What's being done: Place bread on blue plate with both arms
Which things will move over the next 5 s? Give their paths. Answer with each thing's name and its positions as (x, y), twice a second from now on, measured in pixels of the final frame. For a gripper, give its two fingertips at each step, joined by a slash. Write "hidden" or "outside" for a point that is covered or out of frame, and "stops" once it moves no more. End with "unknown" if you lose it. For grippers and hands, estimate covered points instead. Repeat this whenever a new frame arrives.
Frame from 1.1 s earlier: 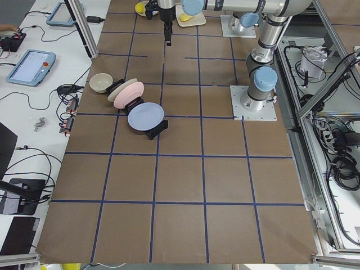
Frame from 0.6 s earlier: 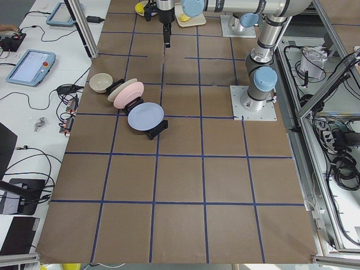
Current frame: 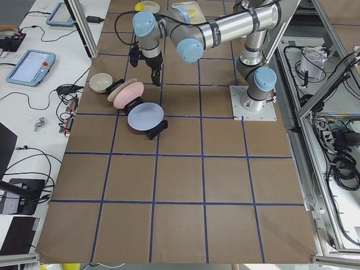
blue plate: (146, 116) (146, 116) (146, 116) (146, 116) hidden hidden hidden (166, 92) (170, 78) (170, 67) (168, 60)
yellow bread: (187, 15) (187, 15) (187, 15) (187, 15) (187, 15) (187, 15) (188, 12) (188, 8) (187, 3) stops
left gripper: (157, 86)/(157, 84) (145, 117)/(146, 113) (141, 132)/(143, 127) (142, 137)/(144, 130) (140, 136)/(142, 130) (138, 134)/(140, 130) (146, 122)/(147, 119) (154, 110)/(155, 107) (163, 91)/(163, 88) (165, 78)/(165, 75) (162, 71)/(162, 68)

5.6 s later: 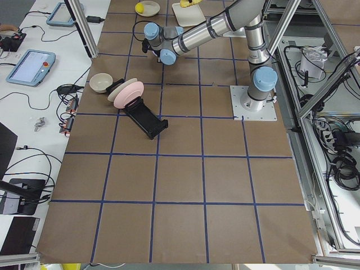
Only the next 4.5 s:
yellow bread: (190, 2) (187, 7) (182, 16) (173, 31) (163, 46) (159, 52) stops
left gripper: (159, 62)/(159, 59) (158, 64)/(158, 61) (158, 64)/(158, 60) (161, 58)/(161, 55) (164, 53)/(164, 50) (165, 50)/(165, 48) stops
right gripper: (191, 3)/(190, 0) (187, 9)/(187, 6) (182, 18)/(182, 14) (173, 33)/(172, 29) (164, 47)/(163, 43) (160, 51)/(159, 47) (160, 46)/(160, 41) (161, 41)/(161, 37) (162, 37)/(162, 33) (163, 34)/(163, 30)

